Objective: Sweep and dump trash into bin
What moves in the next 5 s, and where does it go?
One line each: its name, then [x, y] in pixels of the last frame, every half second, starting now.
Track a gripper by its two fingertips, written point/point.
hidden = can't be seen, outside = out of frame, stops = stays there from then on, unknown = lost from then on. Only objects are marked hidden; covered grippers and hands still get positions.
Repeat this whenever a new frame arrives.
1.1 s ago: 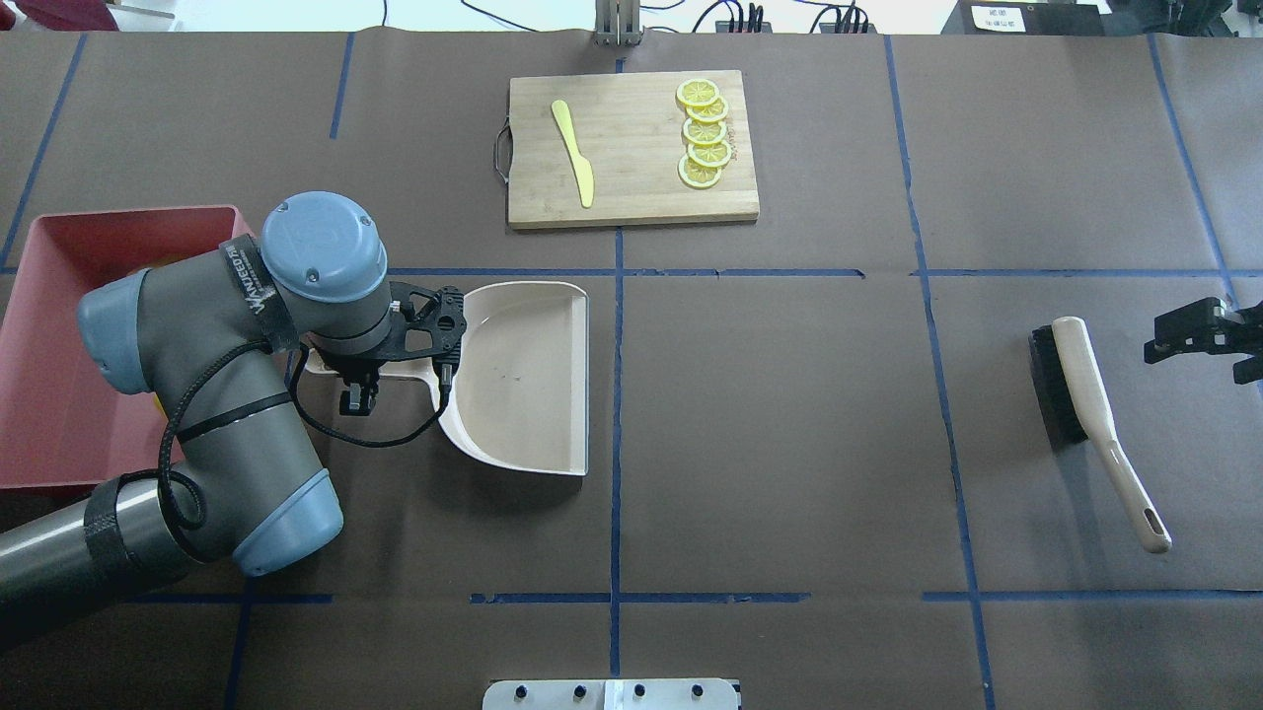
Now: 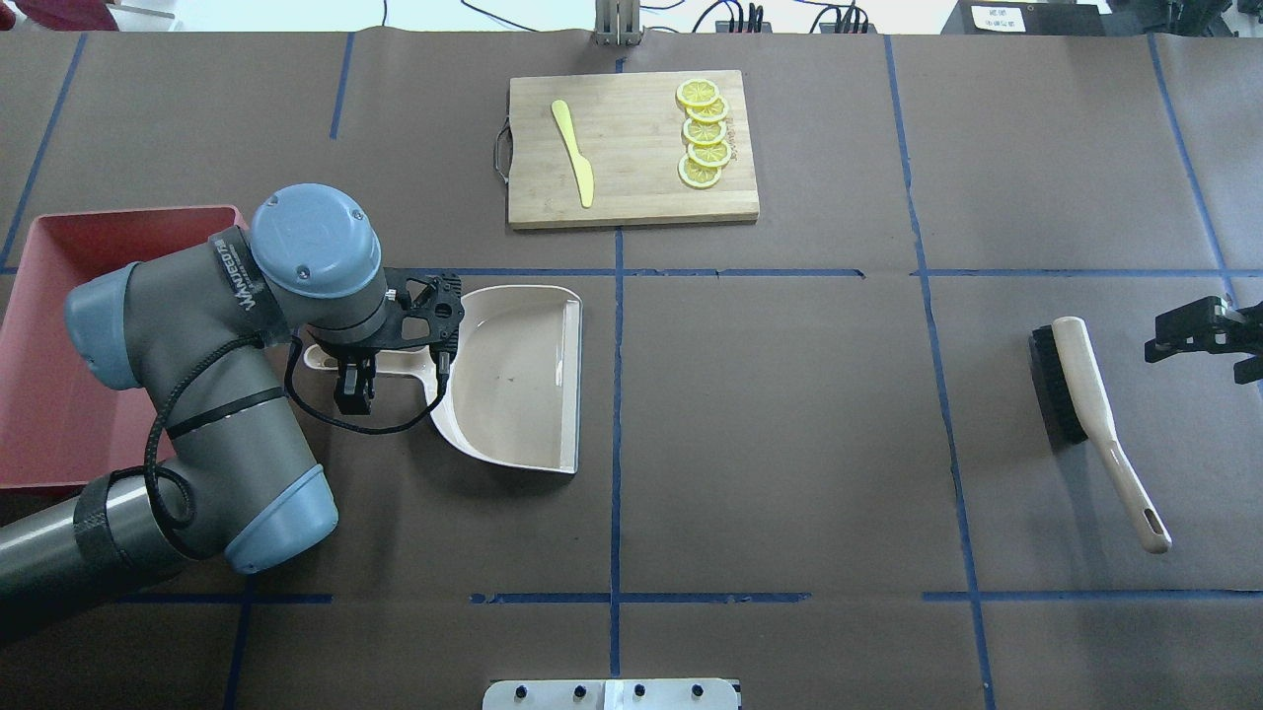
robot's left gripper: [372, 318]/[365, 392] [310, 238]/[314, 320] [115, 174]/[154, 251] outside/[17, 229] outside outside outside outside outside stops
robot's right gripper: [1146, 356]/[1228, 374] [1145, 349]/[1227, 368] [1144, 326]/[1225, 346] [1160, 295]/[1240, 316] [1222, 270]/outside outside outside outside outside outside outside

